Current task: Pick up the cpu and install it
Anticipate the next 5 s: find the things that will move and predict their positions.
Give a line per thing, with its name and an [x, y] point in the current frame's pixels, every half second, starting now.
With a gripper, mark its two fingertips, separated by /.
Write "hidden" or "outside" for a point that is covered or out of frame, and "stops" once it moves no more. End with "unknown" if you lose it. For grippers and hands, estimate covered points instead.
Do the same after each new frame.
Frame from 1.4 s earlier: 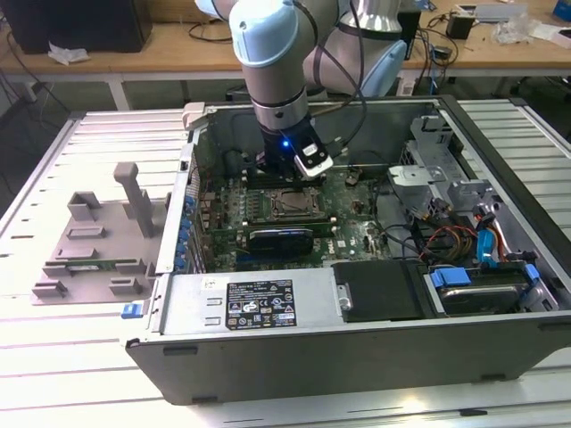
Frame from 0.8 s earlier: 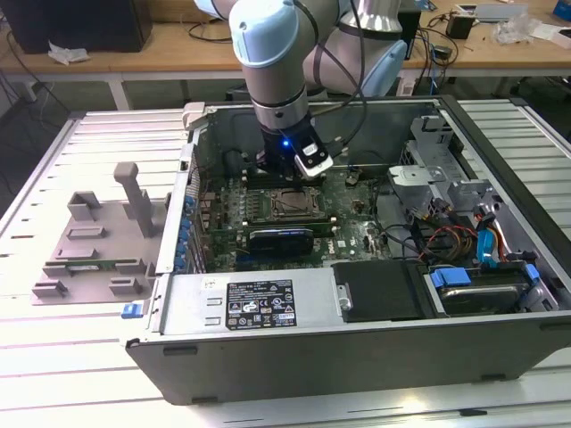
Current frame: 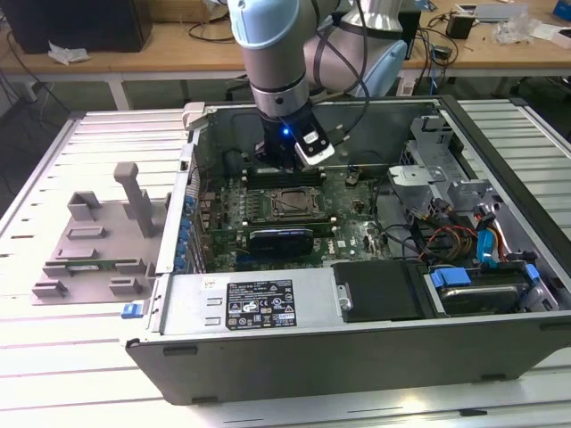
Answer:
gripper: [299, 178]/[299, 178] [298, 182]/[297, 182] [295, 187]/[295, 187] [292, 194]/[291, 194] [294, 197]/[294, 197] [296, 197]/[296, 197] [297, 189]/[296, 189] stops

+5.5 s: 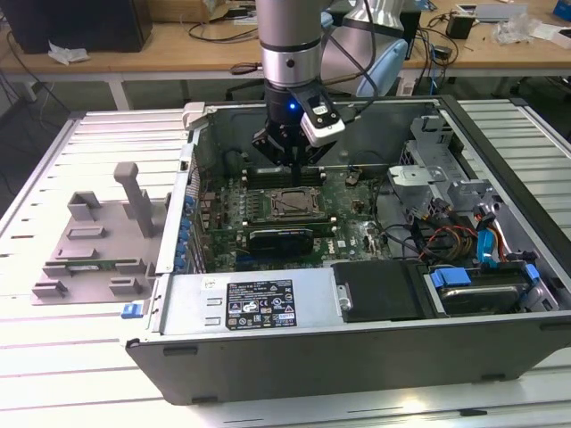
gripper: [297, 182]/[296, 182] [297, 183]/[297, 183] [298, 188]/[297, 188] [298, 195]/[298, 195] [299, 203]/[298, 203] [297, 208]/[297, 208] [293, 209]/[293, 209] [292, 210]/[291, 210] [290, 212]/[290, 212] [287, 213]/[286, 213] [281, 214]/[280, 214]

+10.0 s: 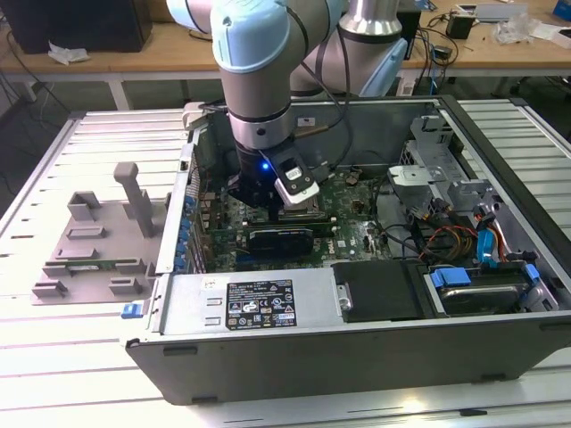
gripper: [273, 217]/[273, 217] [272, 216]/[272, 216] [273, 218]/[272, 218] [272, 217]/[272, 217] [272, 213]/[272, 213] [272, 212]/[272, 212] [272, 206]/[272, 206] [272, 198]/[272, 198] [273, 191]/[272, 191] [274, 191]/[274, 191] [281, 193]/[280, 193]

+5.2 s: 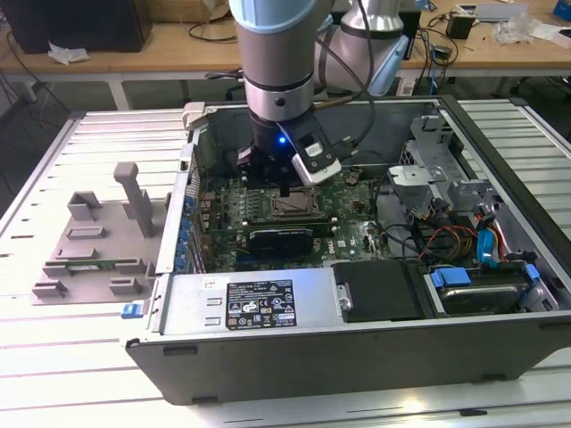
gripper: [286, 193]/[286, 193] [290, 196]/[290, 196] [289, 201]/[289, 201] [287, 207]/[286, 207] [279, 212]/[279, 212] [277, 213]/[276, 213] stops

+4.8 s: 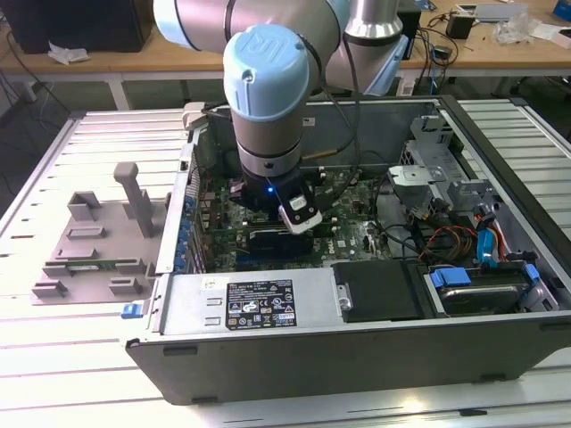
gripper: [273, 216]/[273, 216] [273, 214]/[273, 214] [273, 205]/[273, 205] [273, 191]/[273, 191] [275, 190]/[275, 190] [282, 196]/[281, 196] [292, 199]/[291, 199] [288, 205]/[288, 205] [275, 215]/[275, 215] stops

